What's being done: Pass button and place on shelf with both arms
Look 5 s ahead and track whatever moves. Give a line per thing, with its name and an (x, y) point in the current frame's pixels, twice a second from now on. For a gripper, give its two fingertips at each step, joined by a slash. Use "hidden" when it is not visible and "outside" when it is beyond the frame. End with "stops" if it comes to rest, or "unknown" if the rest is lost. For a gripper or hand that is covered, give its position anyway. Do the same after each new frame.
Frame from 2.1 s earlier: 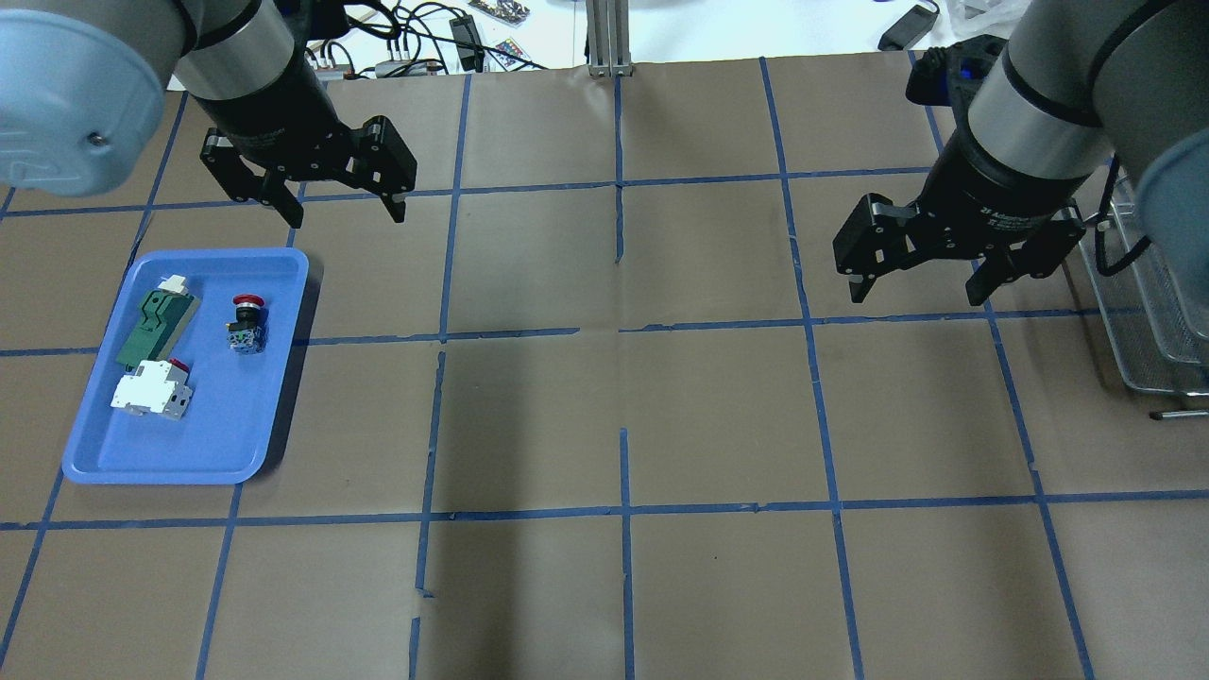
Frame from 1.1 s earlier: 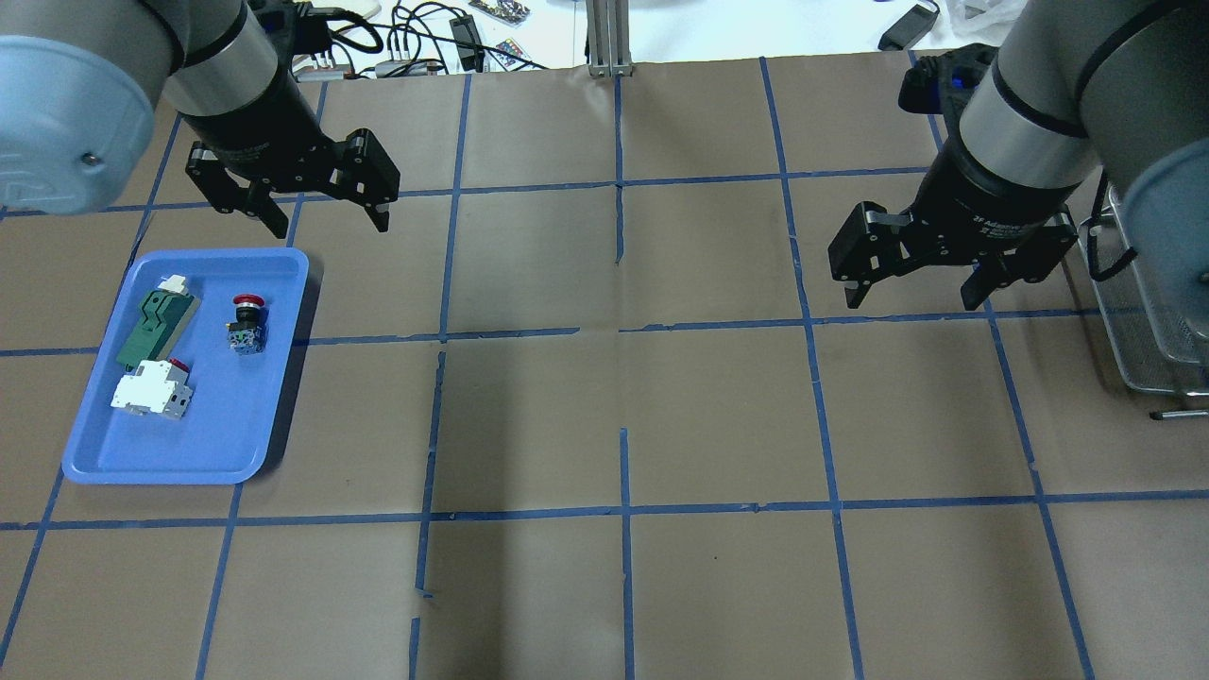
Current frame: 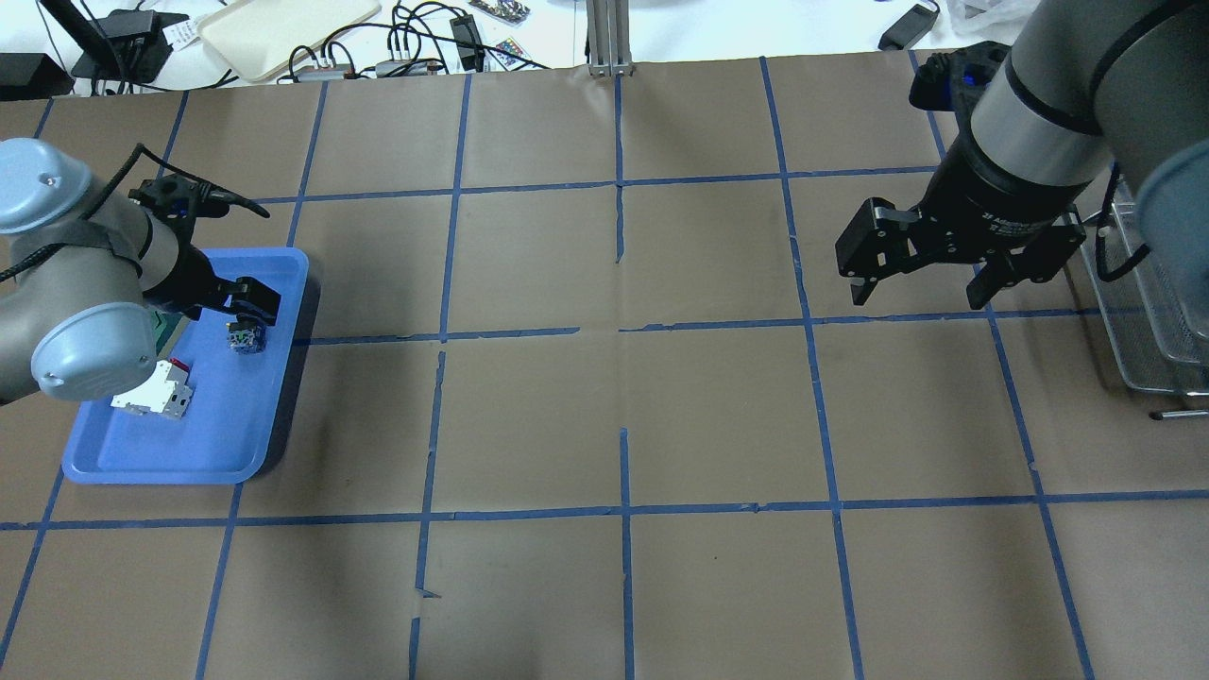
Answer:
red push button: (246, 323) (246, 323) (246, 323) (246, 323) (245, 318) (260, 288) (342, 257) (447, 267) (545, 295) (626, 310) (652, 313)
robot's left gripper: (201, 313)/(270, 317) (190, 345)/(256, 336) (207, 356)/(267, 347) (216, 354)/(268, 349) (230, 348)/(256, 348) (240, 313)/(263, 319) (300, 268)/(319, 285) (420, 273)/(429, 298) (519, 312)/(523, 340) (591, 313)/(593, 344) (611, 312)/(611, 345)
robot's right gripper: (862, 296)/(970, 301) (863, 295)/(970, 301) (862, 297)/(969, 303) (861, 290)/(968, 302) (875, 256)/(970, 307) (864, 247)/(948, 314) (832, 259)/(906, 336) (794, 215)/(852, 298) (779, 185)/(826, 271) (767, 207)/(811, 294) (748, 233)/(794, 320)

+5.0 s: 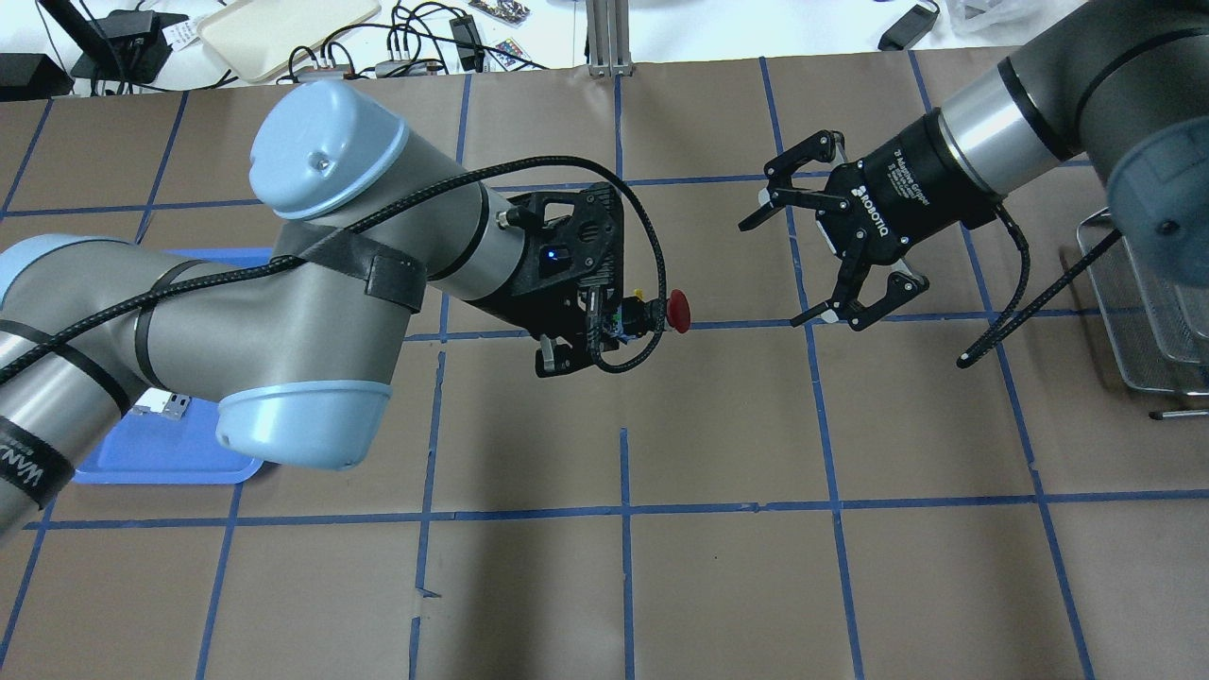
red push button: (652, 314) (659, 307) (669, 294) (676, 287) (678, 287) (684, 294) stops
robot's left gripper: (611, 312)/(611, 345) (615, 306)/(617, 341) (627, 296)/(633, 330) (632, 296)/(638, 330) (633, 295)/(640, 329) (640, 301)/(646, 335) (645, 303)/(651, 337) (646, 303)/(651, 338) (646, 303)/(651, 337) (646, 299)/(652, 334) (638, 271)/(653, 345)
robot's right gripper: (749, 233)/(794, 319) (725, 232)/(765, 324) (700, 235)/(733, 332) (698, 242)/(730, 338) (697, 244)/(728, 339) (691, 233)/(720, 329) (688, 243)/(716, 338) (688, 251)/(715, 342) (683, 275)/(698, 326) stops

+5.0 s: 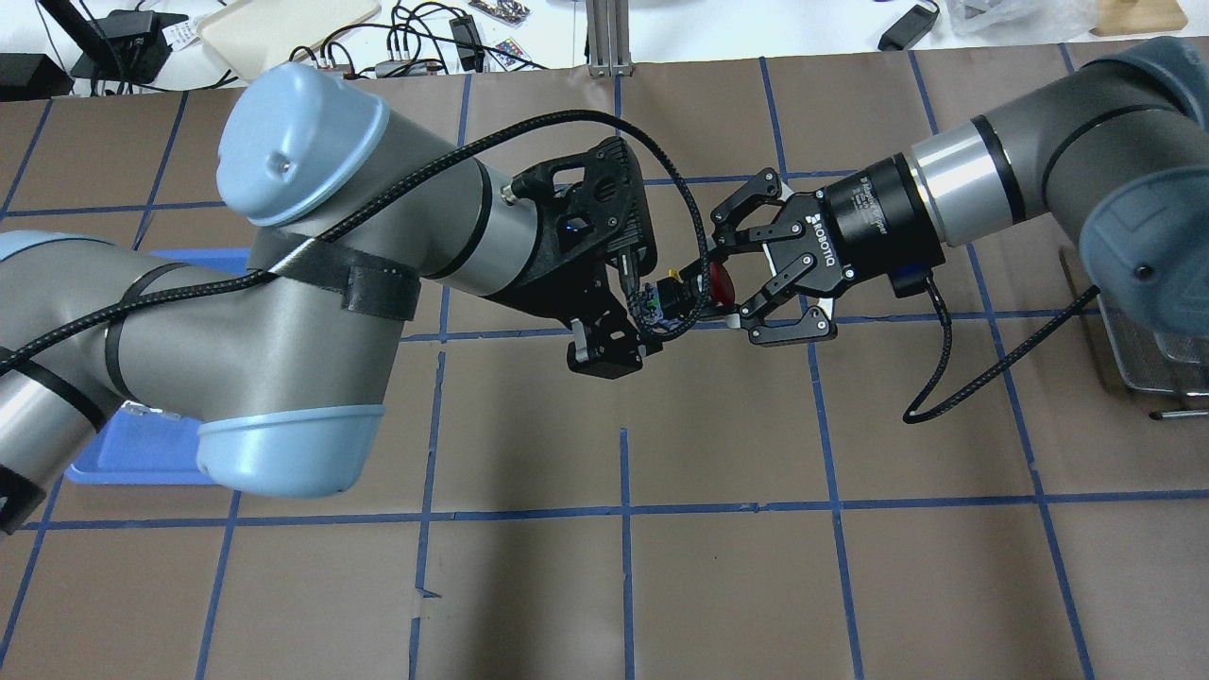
red push button: (689, 295) (741, 290) (894, 250) (1050, 223) hidden hidden hidden hidden hidden hidden hidden
robot's left gripper: (639, 272)/(653, 345) (599, 240)/(621, 330) (461, 219)/(499, 291) (341, 210)/(395, 265) (295, 227)/(363, 268) (277, 248)/(355, 273) (275, 251)/(355, 273) (275, 252)/(355, 273) (267, 250)/(350, 269) (256, 252)/(341, 271) (241, 256)/(330, 271)
robot's right gripper: (683, 279)/(693, 317) (736, 282)/(750, 318) (882, 235)/(903, 267) (1098, 205)/(1135, 221) outside outside outside outside outside outside (1052, 276)/(1169, 290)

